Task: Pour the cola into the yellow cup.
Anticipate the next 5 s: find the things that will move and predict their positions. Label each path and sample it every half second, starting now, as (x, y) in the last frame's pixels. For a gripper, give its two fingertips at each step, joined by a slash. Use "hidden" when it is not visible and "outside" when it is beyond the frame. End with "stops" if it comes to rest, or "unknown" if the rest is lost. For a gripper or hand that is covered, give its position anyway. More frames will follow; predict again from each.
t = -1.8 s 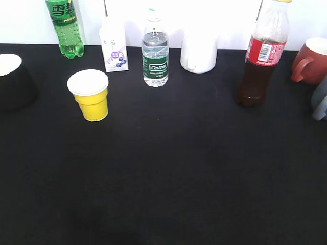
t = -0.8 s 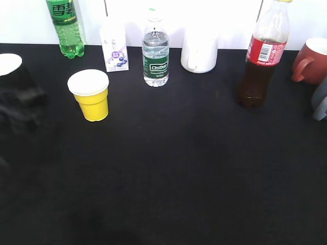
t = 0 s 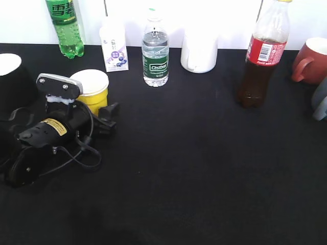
yellow paper cup: (90, 95) (74, 90) (91, 100) (96, 103) (96, 103) (96, 103) (96, 103) (96, 103) (140, 85) (184, 84) (199, 90)
cola bottle with red label: (263, 56) (263, 56) (263, 56) (263, 56) (263, 56) (262, 55) (262, 51) (261, 46) (265, 16) (268, 12) (270, 14)
robot's left gripper: (92, 103)/(115, 108) (82, 98)/(100, 104) (111, 110)/(125, 124) (111, 110)/(125, 124) (111, 110)/(125, 124) (111, 110)/(125, 124) (111, 110)/(125, 123) (111, 110)/(125, 123) (138, 91)/(152, 105) (195, 95)/(211, 112) (196, 100)/(212, 116)
robot's right gripper: outside outside outside outside (271, 82)/(300, 77) (250, 70)/(275, 66) (243, 59)/(263, 56) (243, 54)/(261, 50) (243, 22)/(263, 6) (245, 25)/outside (247, 26)/outside

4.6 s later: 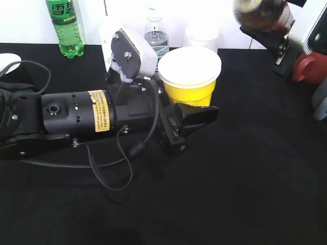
yellow paper cup: (189, 84) (200, 91) (206, 96) (207, 99) (207, 98) (197, 83) (151, 57) (111, 65) (84, 75) stops
cola bottle with red label: (268, 13) (270, 14) (268, 18) (267, 22) (266, 20) (264, 17) (263, 21) (263, 21) (262, 22) (260, 31) (258, 40)
robot's left gripper: (195, 95)/(210, 112) (201, 103)/(217, 119) (205, 109)/(221, 126) (205, 109)/(221, 126) (205, 110)/(221, 127) (203, 100)/(219, 115) (143, 59)/(157, 68) (100, 68)/(114, 75) (88, 84)/(103, 87) (77, 87)/(99, 92) (48, 70)/(74, 77)
robot's right gripper: (246, 26)/outside (247, 26)/outside (250, 27)/outside (253, 30)/outside (252, 30)/outside (242, 29)/(261, 13) (242, 25)/(261, 14) (242, 25)/(261, 14) (242, 25)/(261, 14) (245, 19)/(264, 9) (241, 39)/(260, 32)

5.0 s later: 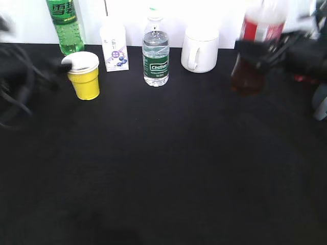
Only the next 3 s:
cola bottle with red label: (258, 41) (250, 50) (244, 58) stops
robot's left gripper: (43, 62)/(70, 69) (15, 21)/(46, 28) (16, 28)/(45, 35) (22, 87)/(52, 90) outside outside outside
robot's right gripper: (239, 44)/(258, 38) (224, 60)/(246, 55) (230, 84)/(253, 77) (294, 73)/outside outside outside outside

